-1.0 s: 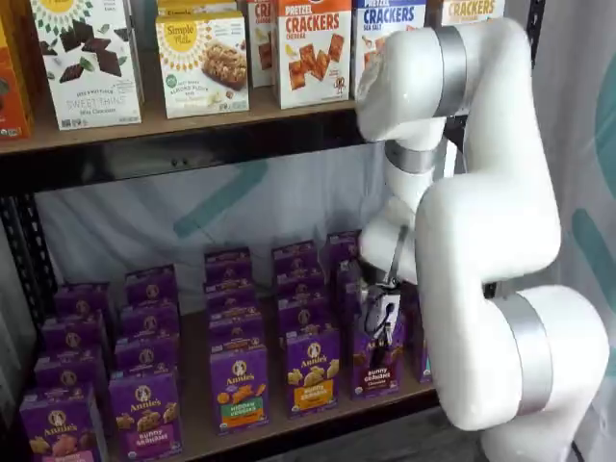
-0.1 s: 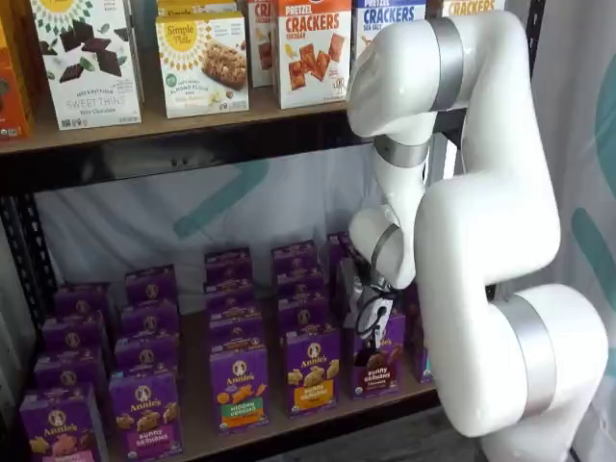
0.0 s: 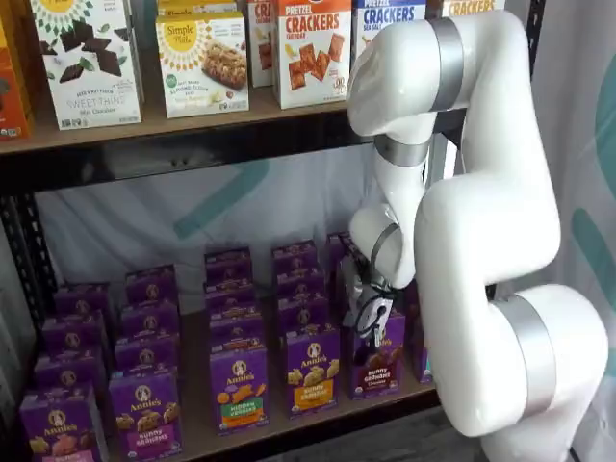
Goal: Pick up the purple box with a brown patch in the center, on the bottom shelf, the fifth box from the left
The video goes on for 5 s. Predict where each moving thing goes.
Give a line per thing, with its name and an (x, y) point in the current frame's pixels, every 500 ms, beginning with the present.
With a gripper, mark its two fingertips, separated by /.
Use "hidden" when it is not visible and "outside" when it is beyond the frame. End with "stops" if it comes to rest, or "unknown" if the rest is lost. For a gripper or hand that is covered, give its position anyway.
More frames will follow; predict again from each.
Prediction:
robot gripper: (360, 363)/(370, 348) (357, 353)/(368, 341) (357, 347)/(368, 336) (363, 348)/(371, 336) (369, 349)/(374, 337) (373, 352)/(376, 340) (371, 355)/(376, 343) stops

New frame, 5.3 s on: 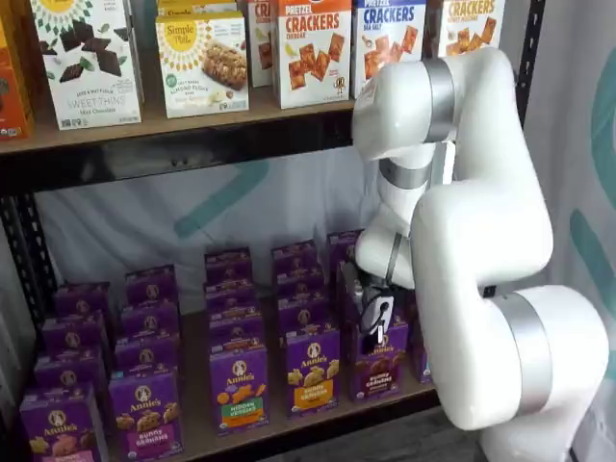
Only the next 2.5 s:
purple chocolate Bunny Grahams box: (379, 362) (383, 366) (387, 370) (392, 373) (395, 371) (392, 366)
robot gripper: (367, 354)/(373, 346) (370, 357)/(377, 350) (374, 360)/(380, 352) (377, 361)/(384, 353) (378, 359)/(385, 351) (375, 349)/(383, 343)

